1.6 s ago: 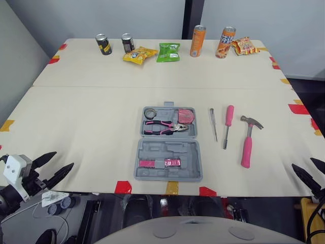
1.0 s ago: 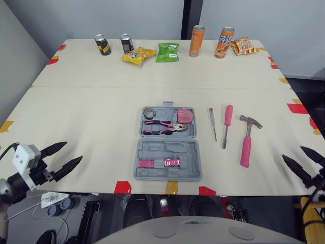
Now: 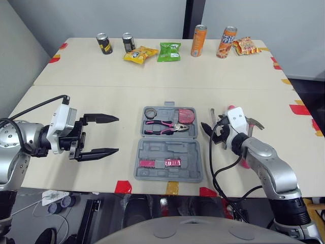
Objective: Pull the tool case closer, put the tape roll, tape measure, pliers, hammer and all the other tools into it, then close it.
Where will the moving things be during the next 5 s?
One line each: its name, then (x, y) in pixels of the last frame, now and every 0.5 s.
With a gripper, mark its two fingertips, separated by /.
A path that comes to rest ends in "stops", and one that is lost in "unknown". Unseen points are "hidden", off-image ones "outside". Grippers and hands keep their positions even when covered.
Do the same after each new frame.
clear tester screwdriver: (213, 124) (213, 121) (213, 119) (212, 118) (193, 128) (176, 137) (170, 143) (166, 145) (164, 144) stops
left gripper: (119, 119)/(119, 149) (117, 119)/(116, 149) (115, 118)/(113, 148) (113, 118)/(110, 148) (111, 122)/(108, 152) (109, 126)/(107, 156) (110, 128)/(107, 158) stops
right gripper: (201, 123)/(219, 115) (205, 122)/(218, 117) (209, 121)/(216, 118) (212, 121)/(215, 120) (195, 131)/(196, 127) (175, 139)/(176, 135) (168, 144)/(168, 141) (164, 146)/(164, 143) (163, 146)/(163, 142) (164, 146)/(164, 141) (160, 143)/(161, 139)

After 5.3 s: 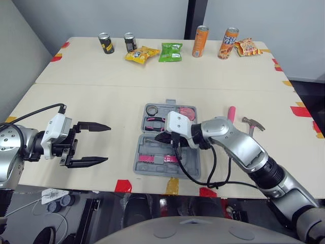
left gripper: (111, 129)/(109, 159) (111, 129)/(109, 159) (111, 129)/(109, 159) (111, 129)/(109, 159) (107, 126)/(108, 153) (96, 118)/(106, 138) (75, 135)/(91, 146) (70, 140)/(86, 150) (83, 134)/(97, 147) (101, 125)/(111, 144) (128, 123)/(129, 152)
right gripper: (154, 139)/(155, 137) (160, 141)/(161, 139) (160, 141)/(161, 140) (160, 142)/(160, 141) (174, 135)/(175, 133) (209, 115)/(210, 113) (269, 148)/(282, 145) (284, 158)/(303, 155) (278, 150)/(296, 142) (271, 139)/(285, 125) (266, 135)/(259, 114)

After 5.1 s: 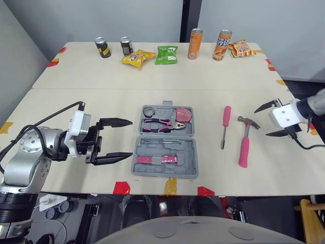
pink-handled hammer: (246, 141) (246, 141) (246, 140) (244, 131) (251, 126) (254, 127) (252, 133) (250, 135) stops
pink-handled screwdriver: (225, 127) (226, 126) (226, 126) (227, 125) (230, 126) (232, 127) stops
left gripper: (133, 123)/(133, 154) (136, 128)/(132, 161) (132, 125)/(128, 160) (131, 124)/(128, 159) (132, 124)/(130, 159) stops
right gripper: (266, 135)/(254, 112) (255, 132)/(239, 118) (249, 128)/(242, 124) (253, 127)/(251, 124) (256, 134)/(257, 131) (255, 136)/(258, 133) (252, 133)/(256, 130) (250, 134)/(255, 132) (249, 139)/(254, 137) (248, 144)/(253, 141) (248, 146)/(255, 144)

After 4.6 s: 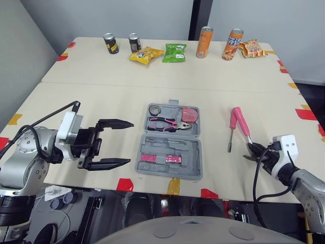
pink-handled hammer: (247, 134) (250, 136) (253, 138) (246, 138) (232, 137) (217, 136) (200, 144) (182, 151) (174, 152) (168, 150) (168, 151)
left gripper: (135, 126)/(131, 160) (135, 125)/(131, 160) (135, 125)/(131, 160) (131, 124)/(127, 159) (125, 123)/(121, 157) (119, 123)/(115, 156) (116, 127)/(112, 159) (113, 131)/(109, 163) stops
right gripper: (247, 145)/(253, 142) (249, 146)/(255, 144) (250, 148)/(257, 146) (245, 147)/(251, 144) (236, 145)/(239, 141) (226, 142)/(227, 137) (207, 147)/(208, 142) (187, 151)/(188, 147) (179, 153)/(179, 148) (172, 151)/(173, 147) (171, 151)/(172, 139)

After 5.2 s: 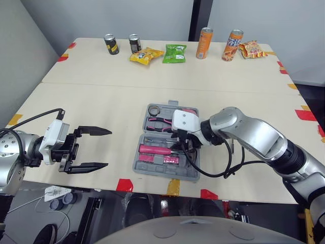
pink-handled screwdriver: (232, 129) (231, 129) (231, 129) (231, 129) (230, 129) (229, 128) (226, 127) (227, 127) (226, 127) (226, 124) (222, 129)
left gripper: (112, 133)/(109, 164) (112, 133)/(108, 164) (111, 134)/(107, 165) (109, 131)/(107, 162) (88, 133)/(96, 154) (71, 135)/(84, 149) (68, 135)/(82, 148) (99, 122)/(106, 145) (113, 120)/(116, 148) (120, 120)/(119, 151) (116, 124)/(115, 155)
right gripper: (170, 148)/(171, 136) (160, 142)/(161, 140) (164, 151)/(164, 149) (166, 136)/(166, 134) (221, 143)/(228, 139) (264, 153)/(278, 147) (260, 152)/(280, 145) (223, 131)/(241, 127) (222, 128)/(232, 127) (223, 125)/(228, 124) (219, 130)/(222, 126)

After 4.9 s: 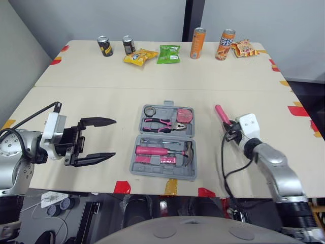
pink-handled screwdriver: (229, 124) (195, 150) (176, 163) (169, 166) (164, 167) (161, 167) stops
left gripper: (117, 122)/(116, 154) (112, 131)/(111, 163) (109, 138)/(106, 171) (107, 142)/(102, 176) (107, 143)/(101, 177) (108, 143)/(102, 178) (108, 143)/(102, 178) (108, 143)/(102, 178) (105, 138)/(103, 169) (101, 131)/(104, 158) (98, 125)/(104, 147)
right gripper: (226, 125)/(230, 121) (190, 152)/(192, 145) (169, 166)/(170, 158) (163, 169)/(164, 162) (159, 170)/(160, 164) (156, 170)/(156, 164) (155, 170)/(156, 166) (155, 171)/(156, 168) (165, 162)/(166, 160) (178, 150)/(178, 148) (190, 139)/(191, 137)

